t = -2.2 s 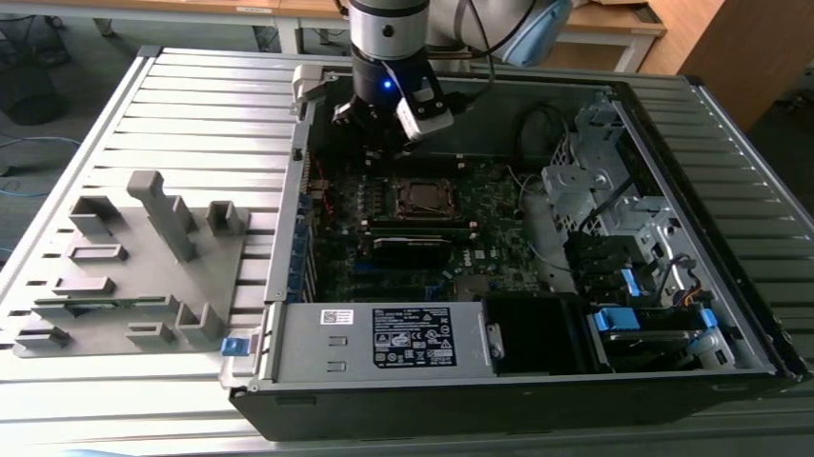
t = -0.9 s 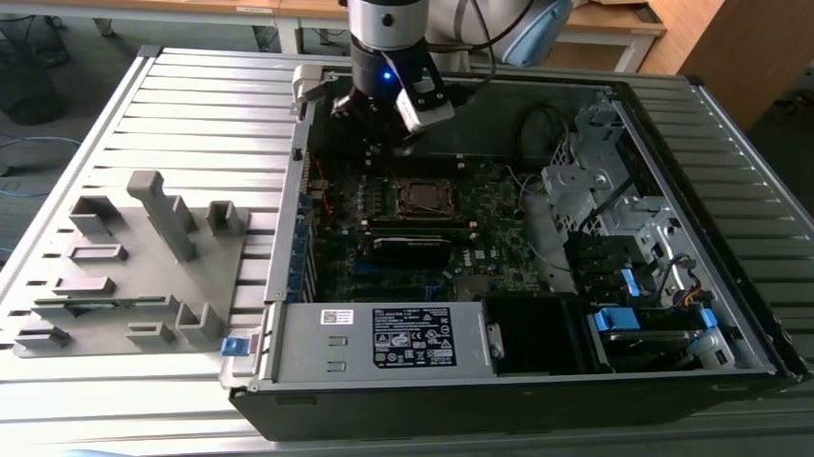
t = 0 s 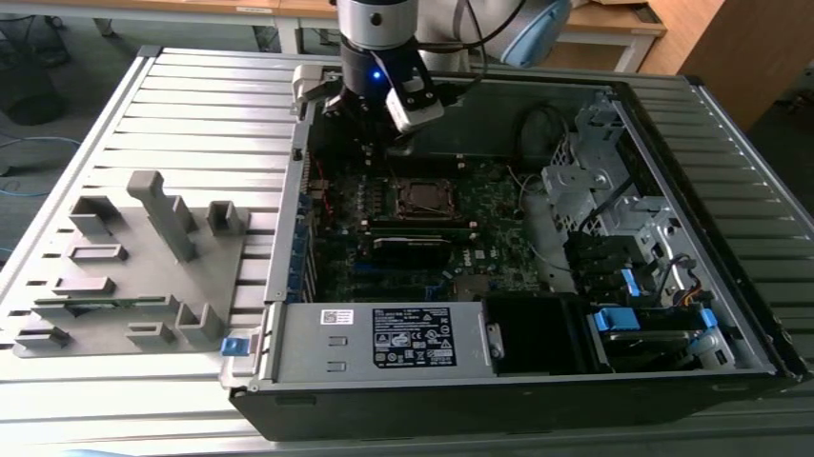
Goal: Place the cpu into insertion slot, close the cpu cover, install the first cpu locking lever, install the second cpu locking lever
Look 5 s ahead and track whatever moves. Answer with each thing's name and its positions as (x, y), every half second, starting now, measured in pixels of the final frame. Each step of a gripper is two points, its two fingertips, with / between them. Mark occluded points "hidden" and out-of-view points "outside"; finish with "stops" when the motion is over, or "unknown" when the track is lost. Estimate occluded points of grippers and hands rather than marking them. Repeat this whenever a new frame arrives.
gripper: (380, 162)/(380, 162) (373, 162)/(372, 162) (371, 161)/(370, 161) (370, 159)/(370, 159) (370, 158)/(370, 158) (370, 155)/(370, 155) (369, 154)/(369, 154) stops

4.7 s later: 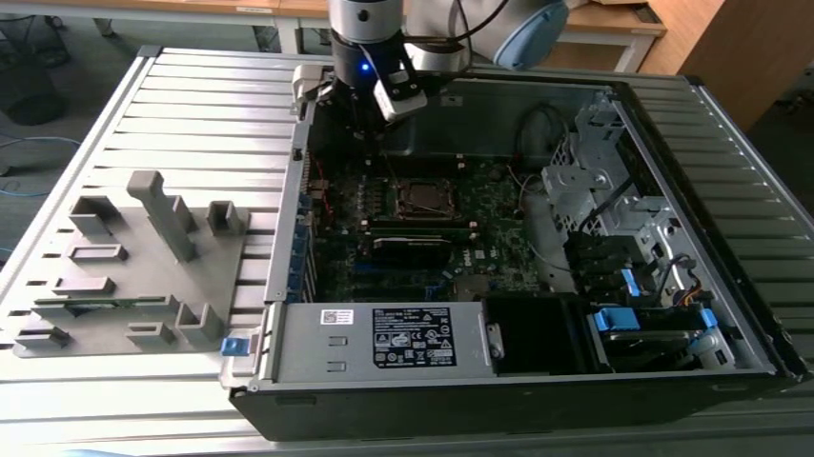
metal CPU locking lever: (389, 165) (390, 164) (393, 163) (398, 161) (405, 164) (413, 167) stops
gripper: (369, 148)/(368, 148) (373, 147)/(372, 147) (381, 148)/(381, 148) (391, 148)/(391, 148) (401, 148)/(401, 148) (403, 148)/(403, 148) stops

